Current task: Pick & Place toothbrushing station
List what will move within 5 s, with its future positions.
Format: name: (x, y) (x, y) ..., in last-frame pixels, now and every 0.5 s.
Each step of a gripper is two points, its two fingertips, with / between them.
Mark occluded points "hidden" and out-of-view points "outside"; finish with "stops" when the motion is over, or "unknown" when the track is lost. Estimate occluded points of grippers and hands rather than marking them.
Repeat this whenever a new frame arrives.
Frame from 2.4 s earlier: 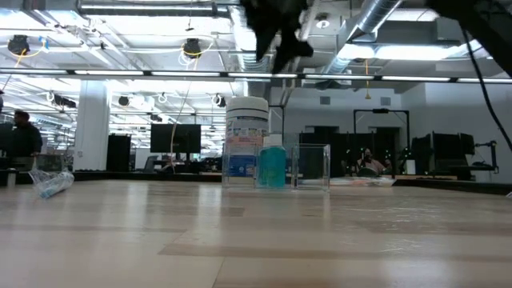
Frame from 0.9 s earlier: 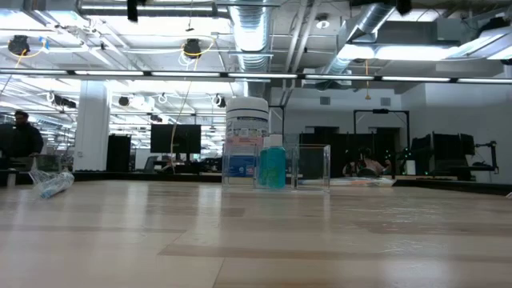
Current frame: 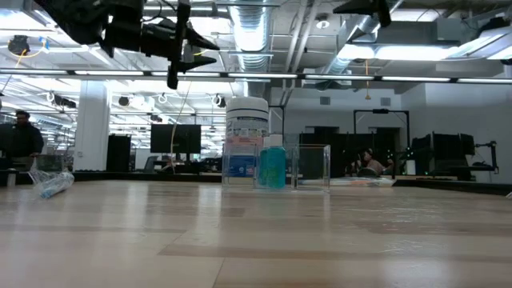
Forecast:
wrapped pale pink toothbrush: (510, 194) (510, 194) (510, 194) (510, 194) (510, 194) (510, 194) (510, 193) (509, 190) hidden (354, 128) (345, 117)
robot's left gripper: (217, 59)/(219, 49) (210, 48)/(210, 39) (211, 47)/(211, 37) (211, 48)/(212, 38) (212, 47)/(212, 36) (212, 45)/(212, 34) (212, 44)/(212, 34) (212, 44)/(212, 34) (212, 44)/(212, 33) (212, 41)/(211, 30) (212, 39)/(211, 29)
robot's right gripper: outside/(331, 10) (321, 30)/(328, 46) (459, 105)/(478, 119) (505, 146)/outside (487, 162)/outside (485, 162)/outside outside outside (490, 193)/(491, 193) (347, 101)/(347, 101) (327, 59)/(327, 59)

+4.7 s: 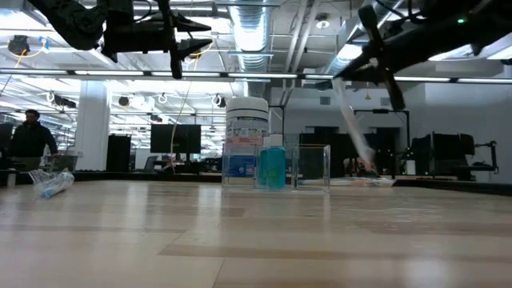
wrapped pale pink toothbrush: (354, 128) (339, 110) (325, 98) (316, 110) (307, 123) (303, 130) (298, 137) (301, 146) stops
robot's right gripper: (333, 78)/(333, 78) (328, 53)/(328, 53) (314, 50)/(314, 50) (291, 58)/(291, 58) (292, 77)/(292, 77) (296, 90)/(296, 90) (291, 73)/(295, 87) (298, 42)/(301, 68) (379, 84)/(393, 105) outside outside

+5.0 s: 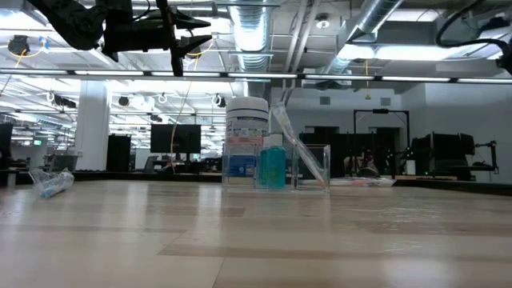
wrapped orange toothbrush: hidden hidden hidden hidden hidden (482, 175) (424, 161) (356, 130) (330, 109) (318, 107) (306, 111)
robot's right gripper: outside outside outside outside outside outside (396, 139)/(396, 139) (344, 100)/(344, 100) (330, 84)/(330, 84) (326, 77)/(326, 77) (308, 89)/(308, 89)

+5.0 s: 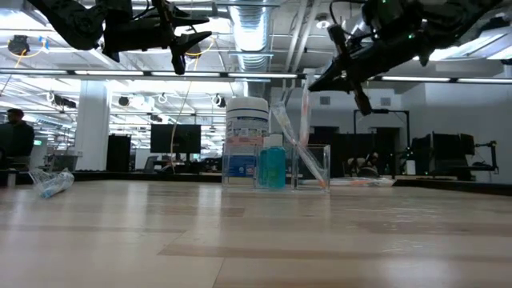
wrapped orange toothbrush: (306, 111) (297, 114) (301, 122) (304, 129) (304, 131) (297, 132) stops
robot's right gripper: (308, 89)/(308, 89) (294, 86)/(294, 86) (299, 94)/(299, 94) (307, 106)/(307, 106) (304, 99)/(306, 103) (294, 81)/(306, 107) (293, 48)/(296, 65) (300, 42)/(300, 52) (343, 120)/(348, 126) (369, 119)/(374, 121) (371, 141)/(372, 141)

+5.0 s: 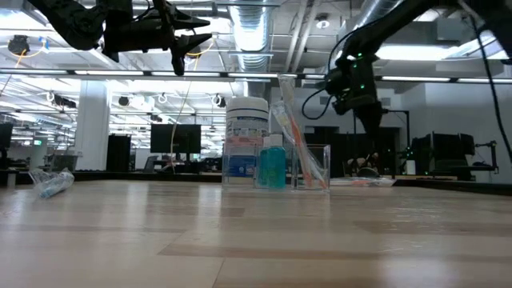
wrapped red and white toothbrush: (361, 182) (361, 182) (361, 182) (361, 182) (361, 182) (361, 182) (361, 182) (362, 182) (366, 183) (345, 183) (345, 183)
robot's left gripper: (212, 35)/(210, 24) (212, 35)/(210, 24) (212, 35)/(210, 24) (212, 33)/(210, 23) (212, 34)/(210, 24) (212, 37)/(210, 27) (212, 38)/(210, 27) (213, 43)/(212, 33) (216, 53)/(215, 43) (216, 50)/(215, 40) (216, 41)/(214, 30)
robot's right gripper: (371, 141)/(372, 141) (366, 148)/(368, 149) (383, 157)/(385, 158) (377, 163)/(379, 164) (373, 166)/(375, 167) (390, 169)/(392, 170) (379, 173)/(382, 174) (374, 175)/(375, 175) (385, 191)/(385, 191) (350, 175)/(350, 175) (315, 119)/(315, 120)

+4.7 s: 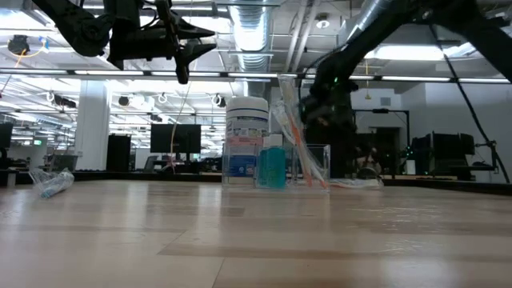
wrapped red and white toothbrush: (345, 183) (345, 183) (345, 183) (345, 183) (345, 183) (345, 183) (340, 184) (336, 184) (333, 184) stops
robot's right gripper: (341, 165)/(341, 165) (335, 120)/(339, 123) (374, 159)/(379, 164) (361, 150)/(370, 157) (372, 168)/(385, 174) (368, 178)/(380, 184) (371, 179)/(374, 180) (362, 173)/(362, 173) (363, 149)/(365, 151) (362, 175)/(376, 184) (352, 182)/(358, 187)

